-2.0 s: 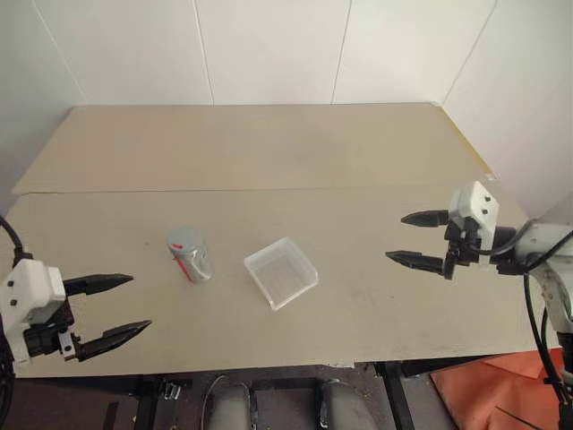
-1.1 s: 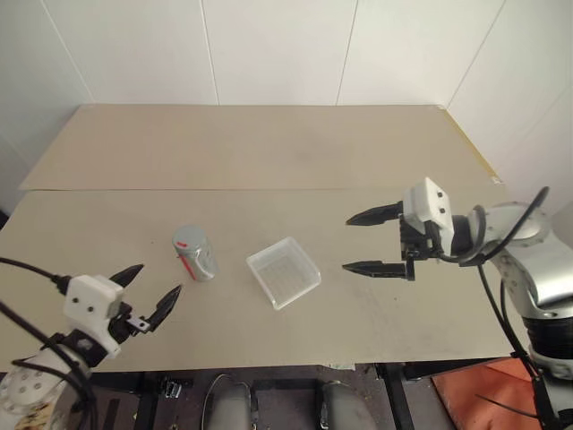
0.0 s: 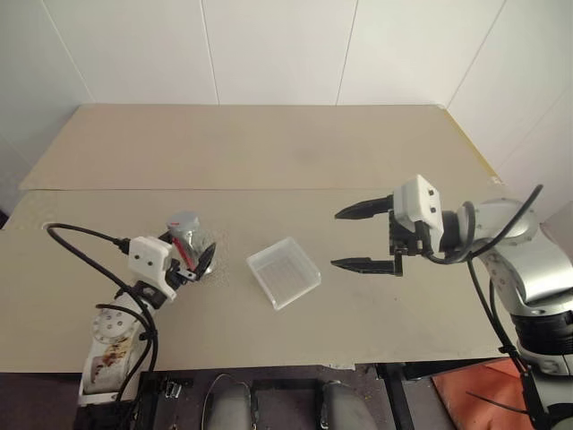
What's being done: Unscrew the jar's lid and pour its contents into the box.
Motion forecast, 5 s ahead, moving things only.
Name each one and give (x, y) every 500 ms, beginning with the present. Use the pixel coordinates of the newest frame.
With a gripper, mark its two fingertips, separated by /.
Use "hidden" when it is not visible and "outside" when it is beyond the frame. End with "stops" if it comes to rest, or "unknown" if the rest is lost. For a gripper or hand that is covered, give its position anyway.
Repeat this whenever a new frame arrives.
silver jar with red stripe: (192, 245) (192, 248) (197, 254) (197, 253) (194, 224) (231, 208) (235, 206) (245, 222) (231, 219) (230, 212) (226, 209)
grey lid with red mark: (183, 223) (184, 231) (192, 240) (194, 239) (189, 198) (227, 179) (231, 178) (242, 192) (227, 191) (227, 184) (222, 180)
left gripper: (174, 229)/(216, 243) (180, 235)/(220, 244) (180, 236)/(225, 240) (183, 236)/(218, 237) (218, 201)/(228, 221) (261, 191)/(265, 215) (264, 190)/(267, 215) (275, 212)/(277, 239) (261, 205)/(263, 231) (259, 194)/(261, 220) (258, 192)/(258, 217)
right gripper: (334, 217)/(330, 262) (335, 214)/(330, 261) (335, 214)/(330, 261) (334, 214)/(329, 261) (289, 163)/(275, 211) (230, 153)/(208, 192) (223, 164)/(214, 191) (218, 179)/(235, 219) (226, 155)/(228, 203) (223, 152)/(202, 195) (228, 149)/(210, 189)

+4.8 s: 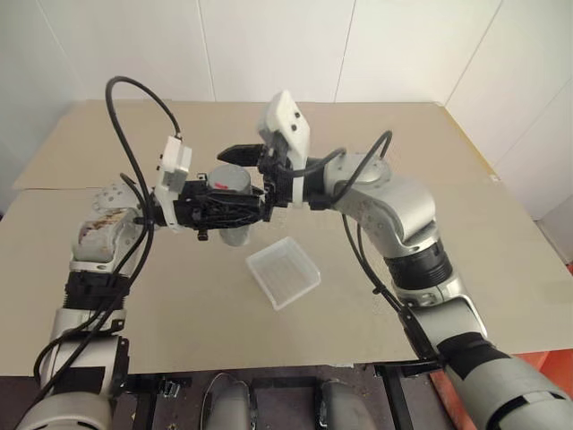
silver jar with red stripe: (233, 209) (217, 210) (220, 208) (221, 209) (215, 210) (223, 206) (227, 204) (217, 206) (214, 206) (220, 205) (221, 204)
grey lid with red mark: (229, 180) (211, 180) (214, 178) (216, 178) (210, 180) (218, 175) (221, 173) (212, 175) (208, 176) (214, 174) (216, 174)
left gripper: (264, 192)/(263, 218) (249, 192)/(250, 216) (252, 190)/(254, 214) (253, 190)/(255, 214) (248, 192)/(250, 216) (255, 188)/(257, 213) (257, 186)/(260, 211) (250, 188)/(251, 212) (247, 190)/(248, 213) (252, 189)/(254, 212) (253, 188)/(255, 211)
right gripper: (217, 157)/(197, 196) (245, 138)/(229, 178) (221, 138)/(203, 178) (210, 146)/(191, 188) (248, 133)/(227, 171) (228, 131)/(206, 171) (210, 141)/(188, 182) (251, 136)/(228, 171) (267, 131)/(245, 168) (233, 144)/(212, 187) (217, 155)/(198, 188)

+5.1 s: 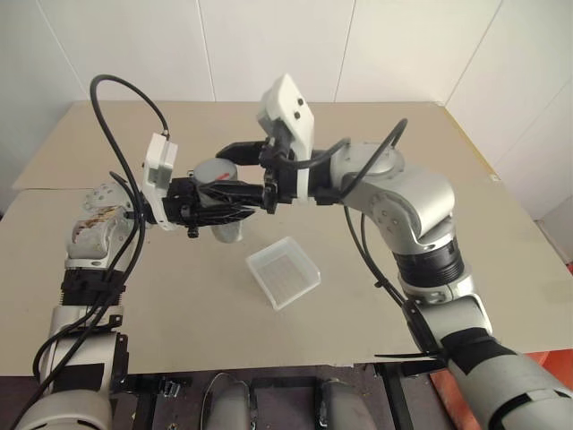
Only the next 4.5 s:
silver jar with red stripe: (221, 204) (220, 203) (232, 212) (256, 206) (272, 205) (258, 170) (212, 182) (218, 227) (218, 232) (217, 236)
grey lid with red mark: (216, 174) (231, 116) (327, 208) (370, 246) stops
left gripper: (253, 188)/(255, 211) (253, 190)/(254, 213) (257, 201)/(259, 227) (277, 194)/(279, 216) (296, 205)/(300, 211) (280, 168)/(286, 158) (209, 170)/(238, 176) (211, 210)/(242, 216) (180, 221)/(205, 246) (149, 232)/(168, 277)
right gripper: (215, 157)/(197, 187) (231, 102)/(210, 123) (329, 182)/(307, 203) (362, 210)/(345, 236) (345, 223)/(336, 254) (334, 228)/(329, 262) (333, 203)/(320, 236) (338, 203)/(323, 237) (354, 211)/(340, 247) (371, 219)/(357, 256)

